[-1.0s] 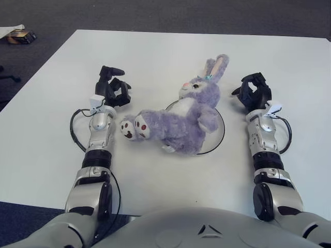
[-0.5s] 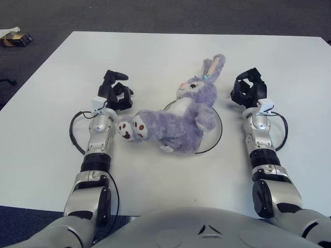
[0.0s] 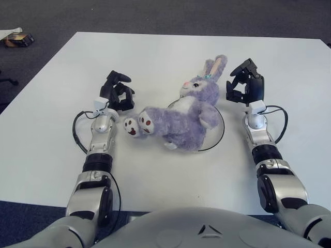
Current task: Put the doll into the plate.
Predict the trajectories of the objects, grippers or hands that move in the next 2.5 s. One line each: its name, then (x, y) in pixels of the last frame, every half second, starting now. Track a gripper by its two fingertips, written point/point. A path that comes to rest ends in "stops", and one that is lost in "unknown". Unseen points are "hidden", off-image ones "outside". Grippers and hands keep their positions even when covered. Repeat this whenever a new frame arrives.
right gripper: (228, 82)/(231, 75) (234, 81)/(236, 75) (233, 81)/(235, 76) (233, 83)/(234, 79) (232, 86)/(233, 82) (232, 87)/(232, 84)

